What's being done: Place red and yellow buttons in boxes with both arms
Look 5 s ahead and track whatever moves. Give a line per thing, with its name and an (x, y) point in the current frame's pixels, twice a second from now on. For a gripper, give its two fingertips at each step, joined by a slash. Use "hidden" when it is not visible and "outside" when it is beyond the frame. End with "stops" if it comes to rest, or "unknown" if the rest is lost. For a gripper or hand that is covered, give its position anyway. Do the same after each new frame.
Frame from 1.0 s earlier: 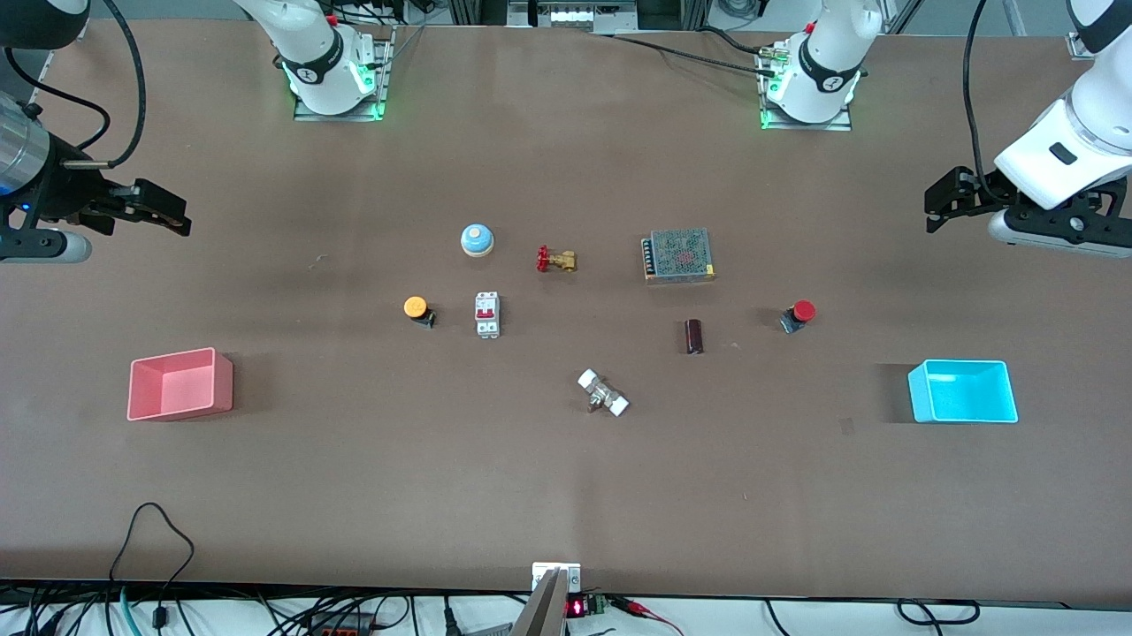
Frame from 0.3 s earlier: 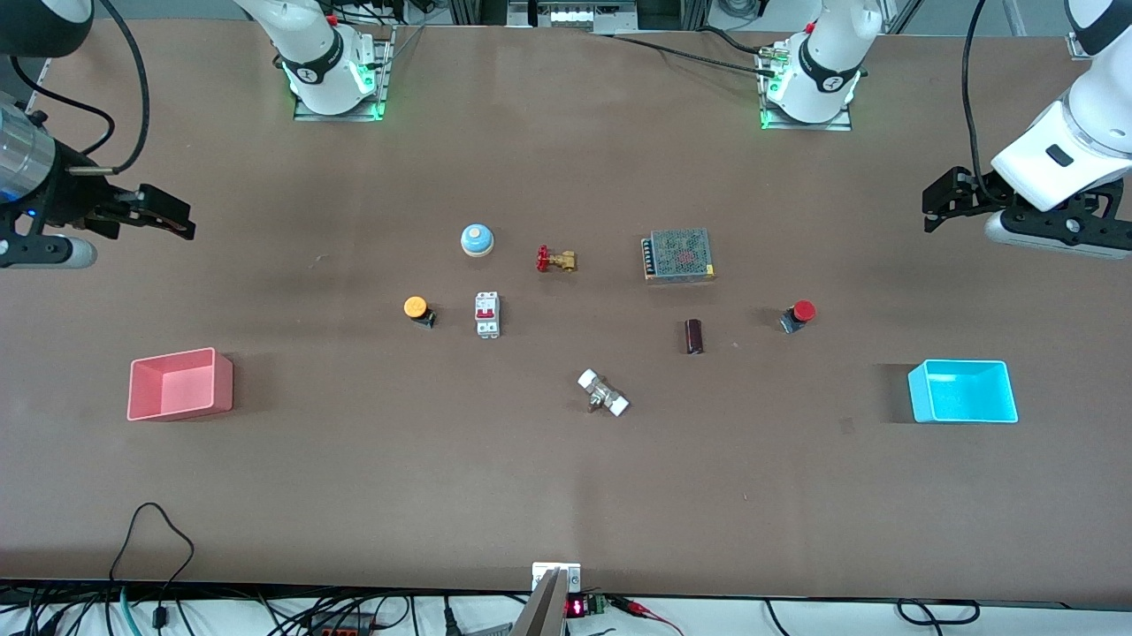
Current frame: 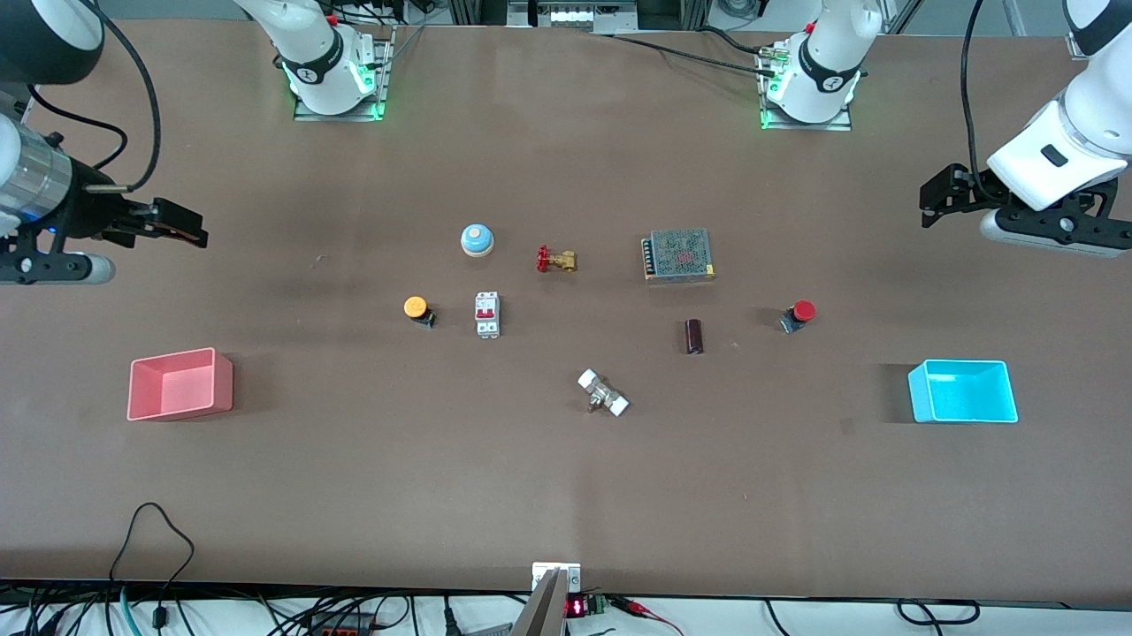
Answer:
yellow push button: (419, 311) (419, 311) (419, 311) (419, 311) (419, 311) (419, 311) (423, 311) (428, 311) (423, 310) (387, 316) (297, 327)
red push button: (798, 316) (798, 316) (798, 316) (798, 316) (798, 316) (798, 316) (798, 316) (798, 316) (828, 332) (930, 365) (966, 379)
robot's left gripper: (926, 222)/(999, 233) (914, 226)/(985, 232) (875, 277)/(936, 268) (810, 326)/(858, 311) (771, 322)/(814, 308) (774, 322)/(816, 307) (776, 327)/(809, 315) (785, 326)/(801, 320) (816, 341)/(835, 336) (935, 377)/(957, 377) (952, 391)/(973, 391)
robot's right gripper: (136, 241)/(202, 241) (210, 264)/(272, 263) (289, 291)/(343, 297) (352, 303)/(400, 311) (375, 312)/(421, 320) (379, 317)/(425, 322) (388, 315)/(434, 319) (399, 315)/(440, 318) (412, 318)/(429, 319) (399, 326)/(416, 326) (257, 336)/(279, 333)

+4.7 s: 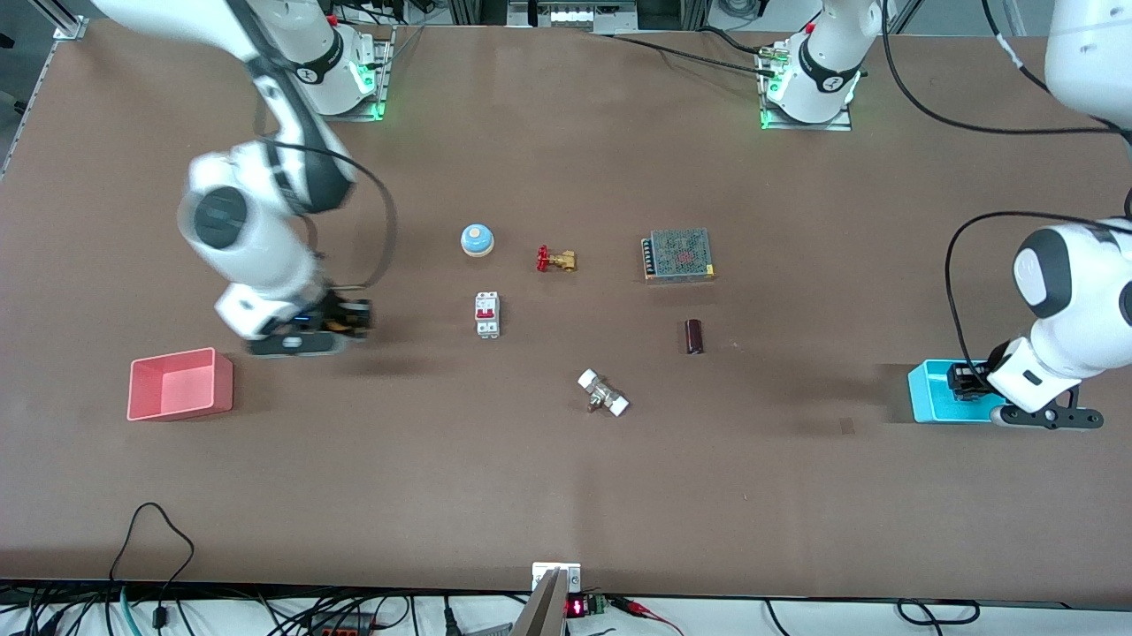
yellow push button: (354, 320) (242, 335) (185, 358) (172, 383) (179, 383) stops
robot's left gripper: (956, 390)/(978, 391) (952, 389)/(973, 389) (944, 387)/(964, 387) (938, 388)/(966, 388) (940, 393)/(989, 393) (965, 375)/(1021, 376) (962, 324)/(1027, 329) (957, 280)/(1025, 289) (955, 262)/(1026, 269) (952, 222)/(1024, 229) (952, 223)/(1023, 230)
robot's right gripper: (331, 334)/(351, 333) (212, 344)/(234, 340) (155, 372)/(176, 366) (154, 397)/(173, 391) (164, 396)/(183, 389) (178, 389)/(195, 382) (175, 390)/(203, 379) (150, 397)/(190, 381) (112, 345)/(173, 331) (100, 252)/(173, 246) (107, 223)/(179, 219)

